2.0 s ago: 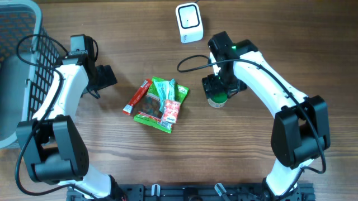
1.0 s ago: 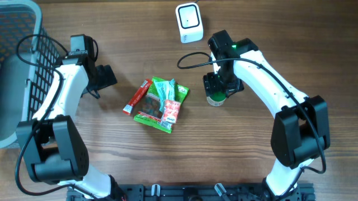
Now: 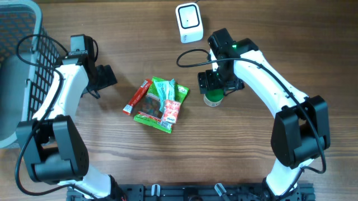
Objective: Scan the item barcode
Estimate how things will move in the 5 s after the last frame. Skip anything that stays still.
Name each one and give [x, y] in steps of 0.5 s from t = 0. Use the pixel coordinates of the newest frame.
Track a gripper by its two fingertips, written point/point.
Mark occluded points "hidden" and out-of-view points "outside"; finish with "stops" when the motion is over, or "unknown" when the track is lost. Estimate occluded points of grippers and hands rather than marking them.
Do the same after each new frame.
small jar with green lid: [214, 97] [212, 97] [210, 97] [212, 98] [213, 99] [212, 92] [209, 31] [197, 11] [190, 7] [203, 7] [229, 30]
robot's right gripper: [202, 91]/[228, 88] [201, 93]/[221, 92] [200, 96]/[220, 94] [201, 98]/[221, 97] [204, 100]/[220, 99] [204, 96]/[221, 94] [195, 32]/[215, 28] [181, 16]/[198, 12] outside outside [236, 50]/[255, 50]

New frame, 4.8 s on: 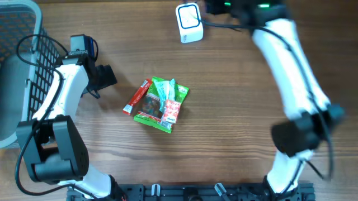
small jar with green lid: [219, 6] [239, 57] [252, 92] stops
small red and white packet: [171, 111] [171, 111] [171, 111] [171, 111] [171, 111] [171, 111] [171, 110] [203, 96] [206, 90] [207, 90] [211, 89]
robot's right gripper: outside [236, 81]/[253, 83] [241, 93]/[266, 95] [218, 71]/[242, 71] [164, 104]/[187, 100] [172, 109]/[181, 108] [175, 107]/[175, 107] [209, 93]/[209, 93] [211, 86]/[211, 86] [213, 87]/[213, 87] [215, 85]/[216, 85]

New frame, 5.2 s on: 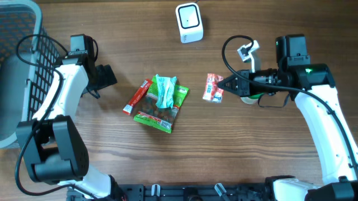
small red and white packet: [214, 88] [220, 83] [225, 78] hidden hidden [198, 12] [205, 27] [222, 52] [238, 77] stops
robot's right gripper: [220, 85]/[220, 85] [230, 84]/[230, 84] [233, 75]/[234, 75] [247, 17]/[247, 17] outside [193, 14]/[193, 13] [216, 16]/[217, 16] [241, 68]/[245, 67] [219, 59]/[231, 58] [169, 90]/[180, 89] [170, 95]/[170, 95]

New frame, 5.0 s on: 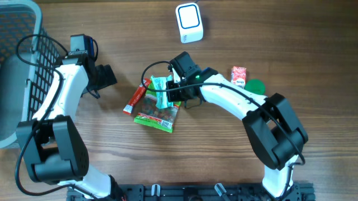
light teal packet: [163, 92] [196, 94] [196, 94] [196, 94] [198, 93] [195, 93] [193, 96] [193, 97] [194, 97] [196, 97] [199, 97]
robot's right gripper: [170, 95]/[170, 95] [205, 88]/[205, 88] [204, 91]/[205, 91] [201, 90]/[205, 88] [202, 98]/[206, 95] [201, 98]/[205, 96] [197, 101]/[206, 97] [194, 104]/[211, 96] [191, 102]/[199, 97] [188, 103]/[199, 98] [191, 108]/[206, 100]

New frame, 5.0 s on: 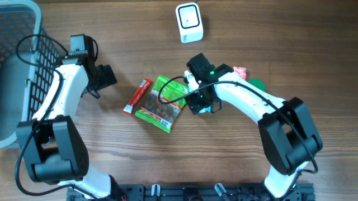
robot's right gripper: [191, 108]/[206, 100] [199, 109]/[199, 109] [216, 105]/[216, 105] [198, 100]/[198, 100] [188, 112]/[198, 107] [194, 109]/[196, 108] [198, 91]/[198, 91] [196, 104]/[196, 104] [195, 93]/[195, 93] [189, 100]/[189, 100] [194, 99]/[194, 99]

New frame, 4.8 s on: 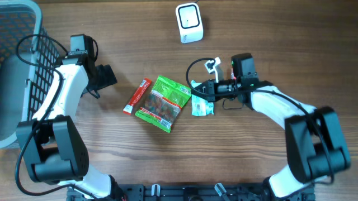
light teal packet: [202, 98] [200, 98] [201, 98] [200, 98] [200, 98] [200, 106] [202, 111] stops
robot's right gripper: [192, 92]/[192, 92] [195, 108]/[195, 108] [196, 100]/[196, 100] [198, 116]/[198, 116] [198, 67]/[200, 67] [215, 100]/[217, 100] [215, 102]/[232, 99] [214, 109]/[223, 109] [212, 108]/[217, 108] stops

